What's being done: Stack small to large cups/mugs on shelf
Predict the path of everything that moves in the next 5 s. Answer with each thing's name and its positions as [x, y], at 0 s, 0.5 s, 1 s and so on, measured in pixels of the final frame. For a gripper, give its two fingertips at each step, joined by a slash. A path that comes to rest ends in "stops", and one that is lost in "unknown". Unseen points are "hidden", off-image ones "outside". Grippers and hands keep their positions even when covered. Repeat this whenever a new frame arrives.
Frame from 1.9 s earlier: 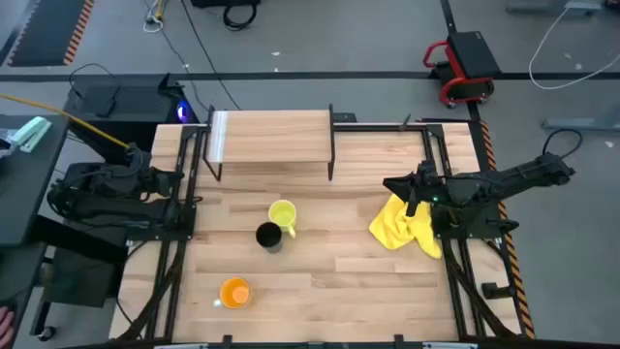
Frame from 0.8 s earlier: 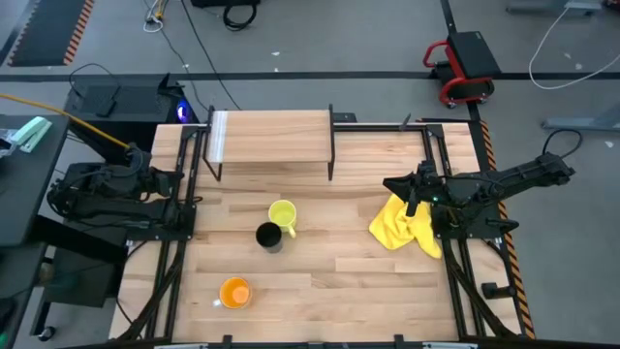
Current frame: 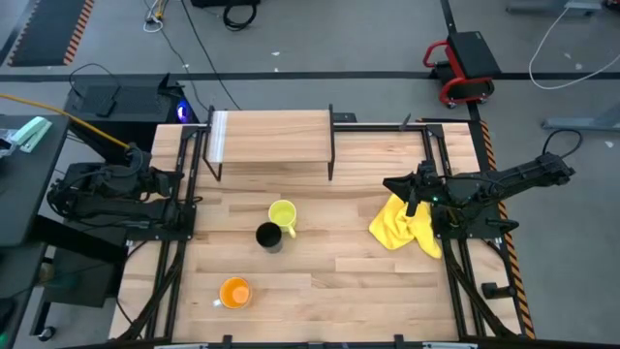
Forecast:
robot's left gripper: [183, 173]/[186, 175] [183, 173]/[186, 175] [183, 173]/[186, 175] [183, 173]/[186, 175] [183, 173]/[186, 175] [183, 173]/[186, 175] [187, 165]/[189, 166] [197, 151]/[197, 152] [232, 171]/[233, 173] [239, 194]/[244, 198] [246, 212]/[253, 220]
robot's right gripper: [383, 182]/[384, 180] [383, 182]/[384, 180] [383, 182]/[384, 180] [383, 183]/[384, 180] [383, 182]/[384, 181] [383, 182]/[383, 181] [383, 179]/[383, 179] [383, 179]/[383, 178] [388, 178]/[387, 177] [387, 191]/[388, 190] [372, 216]/[374, 214]

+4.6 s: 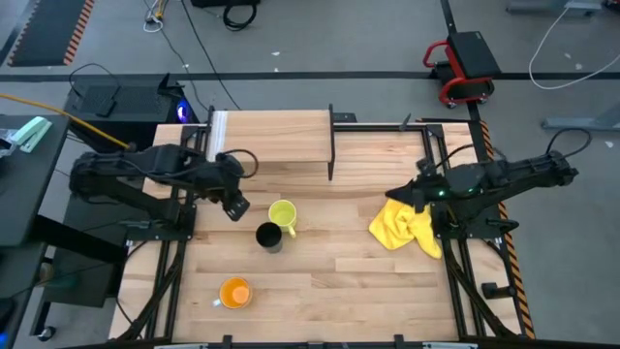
dark grey tall cup: [269, 238] [269, 238] [269, 238] [270, 238] [272, 239] [273, 239] [267, 242] [274, 214] [279, 158] [252, 116] [245, 110]
robot's left gripper: [240, 195]/[245, 200] [246, 214]/[254, 223] [255, 220]/[263, 230] [258, 220]/[266, 230] [263, 224]/[268, 230] [265, 226]/[266, 227] [260, 229]/[260, 229] [264, 200]/[264, 200] [263, 145]/[263, 145] [235, 108]/[235, 108] [223, 100]/[223, 100]
robot's right gripper: [384, 197]/[384, 196] [371, 218]/[373, 216] stops

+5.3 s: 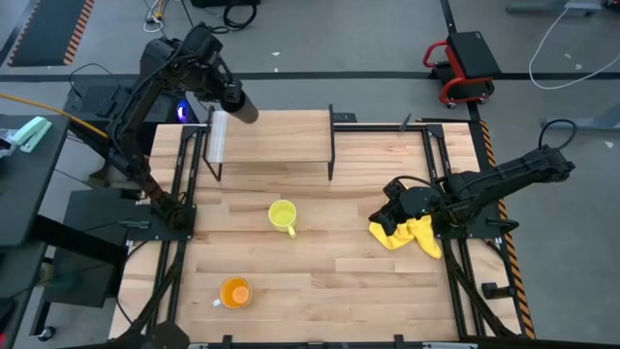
dark grey tall cup: [241, 107] [246, 110] [229, 131] [229, 129] [226, 128] stops
robot's left gripper: [224, 100]/[224, 100] [229, 104]/[229, 104] [214, 126]/[214, 126] [214, 122]/[214, 122] [210, 120]/[212, 120] [208, 120]/[213, 121] [203, 119]/[211, 120] [188, 123]/[196, 123] [198, 164]/[202, 165] [199, 225]/[202, 226] [199, 266]/[201, 268]

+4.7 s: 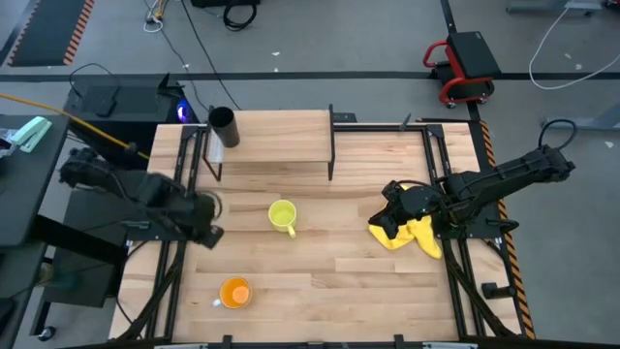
white mug with orange interior: [234, 293] [243, 292] [251, 292] [260, 292] [264, 290] [264, 290] [266, 290] [282, 290] [283, 288] [284, 288] [290, 283]
robot's left gripper: [207, 243]/[210, 244] [207, 279]/[209, 280] [223, 301]/[225, 302] [245, 299]/[246, 300] [247, 293]/[248, 294] [246, 287]/[247, 288] [251, 291]/[252, 292] [270, 279]/[271, 280] [264, 268]/[264, 268] [254, 302]/[254, 303] [277, 298]/[278, 298]
robot's right gripper: [368, 223]/[370, 220] [370, 227]/[371, 225] [370, 227]/[372, 225] [370, 228]/[372, 225] [370, 229]/[372, 227] [370, 229]/[372, 227] [370, 229]/[372, 227] [370, 229]/[372, 227] [371, 231]/[373, 229] [375, 240]/[376, 237] [363, 258]/[364, 255]

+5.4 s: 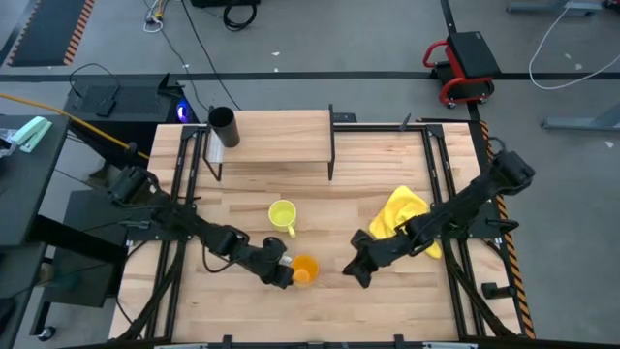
white mug with orange interior: [303, 269] [302, 271] [302, 272] [302, 272] [302, 272] [302, 272] [302, 272] [301, 271] [299, 269] [292, 267] [288, 265]
robot's left gripper: [292, 283]/[292, 283] [291, 286]/[292, 286] [283, 301]/[283, 301] [256, 278]/[256, 278] [247, 258]/[247, 260] [246, 248]/[246, 249] [266, 246]/[266, 246] [285, 257]/[285, 257] [286, 263]/[286, 264] [281, 276]/[281, 277] [281, 279]/[281, 279]
robot's right gripper: [342, 274]/[343, 271] [329, 273]/[330, 271] [330, 271]/[331, 269] [331, 259]/[332, 257] [329, 265]/[332, 264] [315, 268]/[316, 267] [321, 294]/[321, 293] [310, 298]/[310, 298] [309, 284]/[309, 284] [309, 275]/[309, 275] [305, 264]/[305, 264]

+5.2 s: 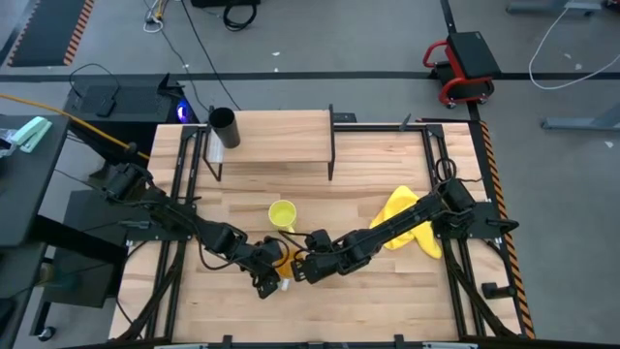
white mug with orange interior: [288, 265] [294, 270] [294, 270] [294, 270] [294, 270] [294, 270] [296, 269] [301, 265] [305, 264] stops
robot's left gripper: [280, 278]/[281, 279] [276, 279]/[276, 280] [267, 273]/[267, 273] [260, 261]/[260, 261] [262, 258]/[262, 259] [268, 270]/[268, 271] [282, 281]/[282, 281] [288, 270]/[289, 270] stops
robot's right gripper: [306, 266]/[306, 266] [321, 260]/[321, 260] [311, 266]/[312, 265] [313, 262]/[314, 262] [310, 253]/[311, 252] [312, 256]/[318, 252] [310, 262]/[317, 258] [313, 259]/[319, 255] stops

